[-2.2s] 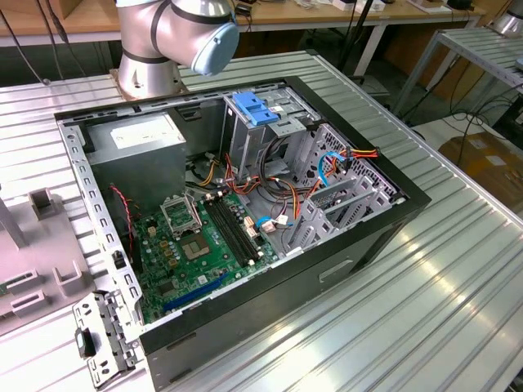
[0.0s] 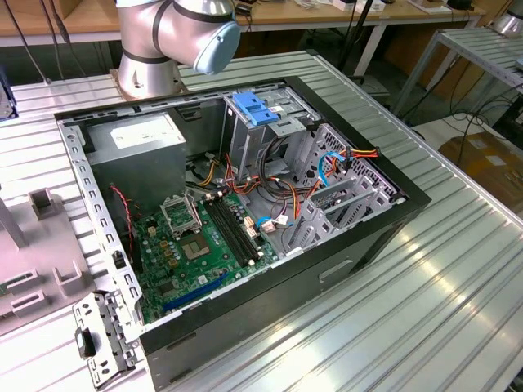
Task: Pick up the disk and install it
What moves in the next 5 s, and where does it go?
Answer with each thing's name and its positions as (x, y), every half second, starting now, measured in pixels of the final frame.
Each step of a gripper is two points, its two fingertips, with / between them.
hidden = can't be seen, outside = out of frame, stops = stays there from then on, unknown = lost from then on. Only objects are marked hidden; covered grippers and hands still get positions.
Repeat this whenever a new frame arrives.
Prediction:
hard disk in blue caddy: (3, 94) (5, 88) (6, 82) (7, 76) (9, 71) (11, 68) (13, 66) (16, 65) (19, 63) (22, 63) (27, 62)
gripper: outside outside outside outside outside outside outside outside outside outside outside/(4, 58)

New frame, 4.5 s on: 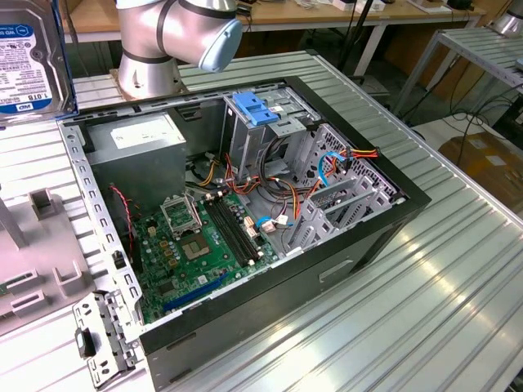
hard disk in blue caddy: (22, 63) (27, 62) (31, 62) (37, 62) (42, 62) (47, 62) (52, 61) (54, 61) (55, 61) stops
gripper: outside outside/(4, 58) (6, 42)/(14, 58) (16, 42)/(24, 57) (25, 42)/(33, 57) (32, 42)/(40, 58) (35, 42)/(43, 58) (37, 43)/(45, 58) stops

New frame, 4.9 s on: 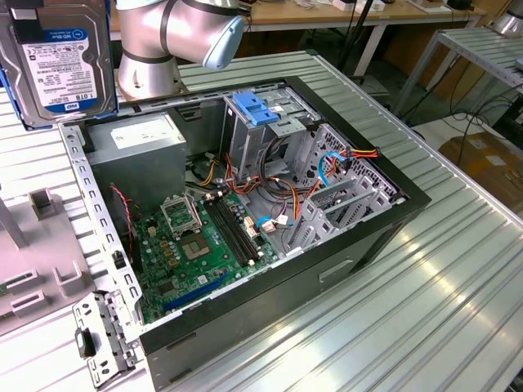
hard disk in blue caddy: (58, 62) (60, 62) (62, 62) (64, 62) (67, 62) (69, 62) (73, 63) (76, 63) (79, 63) (83, 63) (85, 63)
gripper: (41, 43)/(49, 58) (43, 43)/(51, 58) (45, 43)/(53, 58) (47, 43)/(56, 58) (50, 43)/(59, 58) (54, 43)/(63, 58) (58, 43)/(67, 58) (61, 43)/(70, 58) (66, 44)/(75, 59) (70, 45)/(79, 59) (73, 45)/(82, 60)

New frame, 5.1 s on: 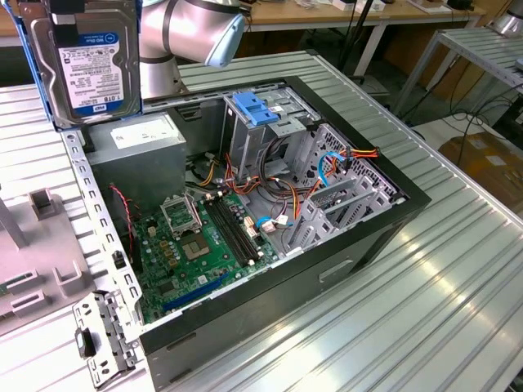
hard disk in blue caddy: (86, 63) (88, 63) (90, 64) (92, 64) (93, 64) (94, 64) (95, 64) (97, 64) stops
gripper: (73, 45)/(82, 60) (75, 45)/(84, 60) (76, 45)/(85, 60) (78, 46)/(88, 60) (79, 46)/(89, 60) (81, 46)/(90, 60) (83, 46)/(92, 60) (84, 46)/(93, 61) stops

